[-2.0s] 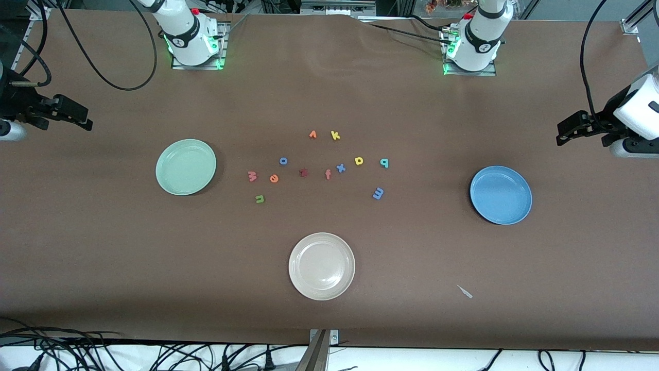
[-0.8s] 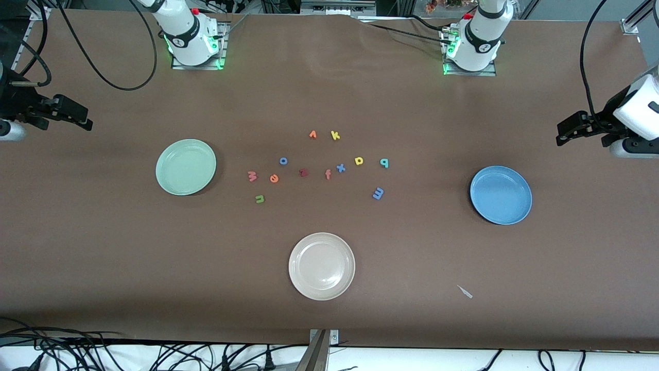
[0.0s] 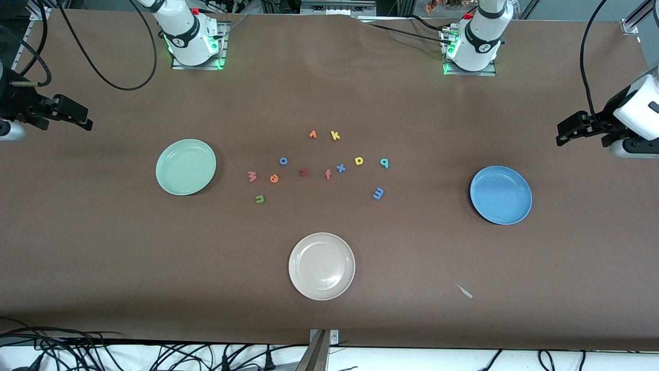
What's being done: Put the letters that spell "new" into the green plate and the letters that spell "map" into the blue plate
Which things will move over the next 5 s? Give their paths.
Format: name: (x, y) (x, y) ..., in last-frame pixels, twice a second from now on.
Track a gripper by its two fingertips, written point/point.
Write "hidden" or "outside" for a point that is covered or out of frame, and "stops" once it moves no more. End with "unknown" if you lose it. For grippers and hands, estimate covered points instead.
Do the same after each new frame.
robot's left gripper: (559, 142)/(601, 142) (559, 142)/(601, 142) (559, 142)/(601, 142) (559, 142)/(601, 143) (560, 147)/(601, 147) (518, 155)/(556, 159) (436, 154)/(470, 159) (385, 154)/(415, 156) (368, 160)/(395, 161) stops
robot's right gripper: (49, 126)/(89, 127) (49, 126)/(89, 127) (49, 126)/(89, 127) (49, 126)/(89, 126) (63, 117)/(102, 117) (119, 135)/(154, 131) (201, 163)/(230, 161) (233, 166)/(259, 166) (238, 174)/(260, 170) (243, 178)/(259, 175) (250, 180)/(257, 178)

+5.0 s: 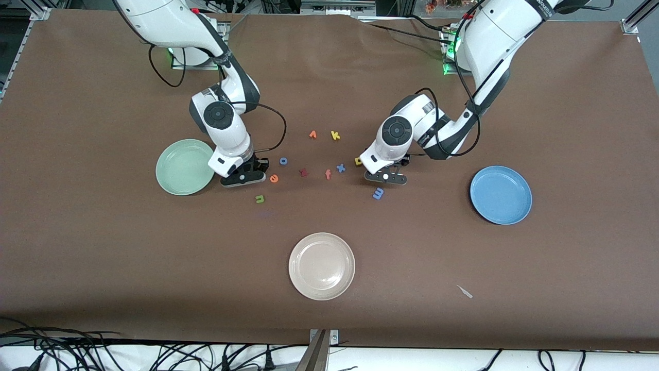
robot's left gripper: (374, 161)/(393, 164) (377, 162)/(390, 164) (379, 162)/(387, 164) (382, 166)/(390, 166) (413, 172)/(421, 173) (468, 181)/(475, 184) (497, 182)/(509, 189) (471, 179)/(497, 191) (407, 179)/(433, 190) (379, 186)/(405, 196) (371, 188)/(396, 197)
robot's right gripper: (250, 180)/(257, 178) (225, 182)/(233, 181) (177, 176)/(185, 174) (175, 170)/(189, 168) (189, 177)/(218, 175) (220, 189)/(243, 203) (239, 187)/(254, 207) (254, 189)/(265, 206) (256, 195)/(261, 203) (255, 198)/(259, 203) (219, 186)/(225, 192)

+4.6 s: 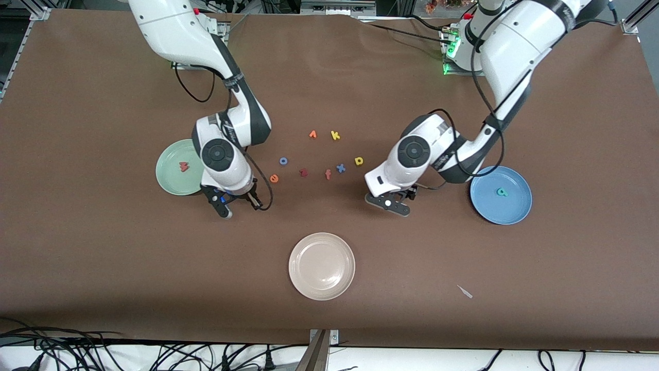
robot's left gripper: (375, 186)/(400, 196) (369, 189)/(395, 198) (367, 188)/(392, 197) (363, 185)/(386, 194) (367, 187)/(388, 195) (370, 189)/(386, 195) (372, 191)/(382, 195) (375, 192)/(382, 195) (413, 198)/(421, 201) (461, 193)/(468, 197) (491, 190)/(498, 195)
robot's right gripper: (251, 196)/(255, 202) (209, 180)/(215, 186) (194, 159)/(200, 163) (190, 157)/(209, 170) (231, 166)/(253, 183) (262, 171)/(280, 187) (269, 169)/(283, 183) (270, 175)/(278, 182) (270, 177)/(276, 182) (228, 176)/(235, 180) (174, 172)/(182, 175)

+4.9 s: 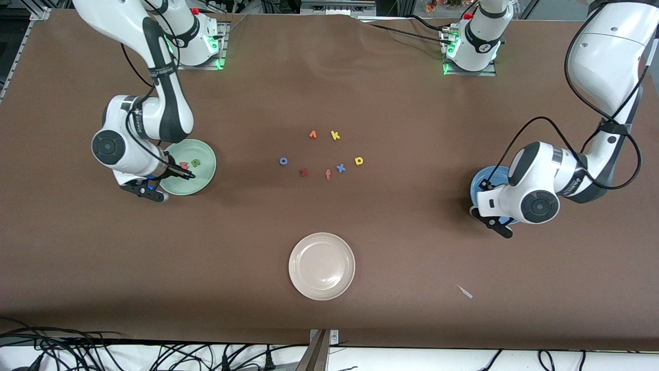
robot's left gripper: (489, 191)/(496, 195) (487, 186)/(506, 198) (452, 179)/(479, 190) (406, 170)/(434, 174) (364, 154)/(390, 152) (352, 157)/(377, 151) (348, 163)/(369, 158) (350, 163)/(365, 159) (353, 163)/(363, 160) (356, 164)/(363, 162) (388, 177)/(397, 176)
robot's right gripper: (178, 172)/(185, 174) (178, 174)/(185, 176) (178, 173)/(198, 179) (163, 176)/(190, 182) (86, 164)/(120, 165) (41, 146)/(83, 147) (34, 140)/(75, 139) (43, 126)/(82, 127) (45, 124)/(84, 124) stops

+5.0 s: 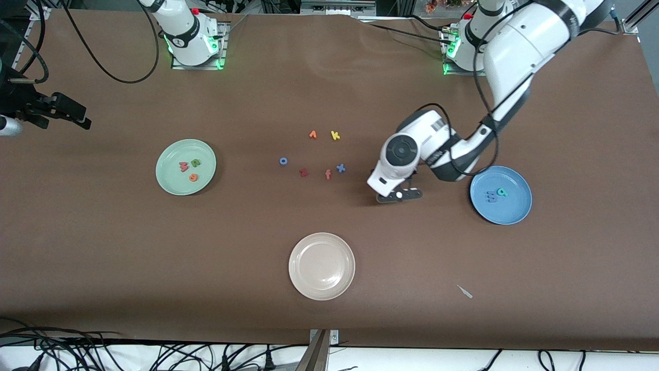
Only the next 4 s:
robot's left gripper: (388, 177)/(397, 176) (449, 188)/(458, 190) (490, 186)/(498, 191) (491, 183)/(514, 197) (508, 182)/(536, 195) (530, 178)/(560, 186) (549, 157)/(586, 163) (558, 133)/(601, 139) (559, 135)/(601, 140)
robot's right gripper: (49, 125)/(88, 126) (42, 122)/(80, 124) (37, 120)/(74, 123) (45, 121)/(83, 122) stops

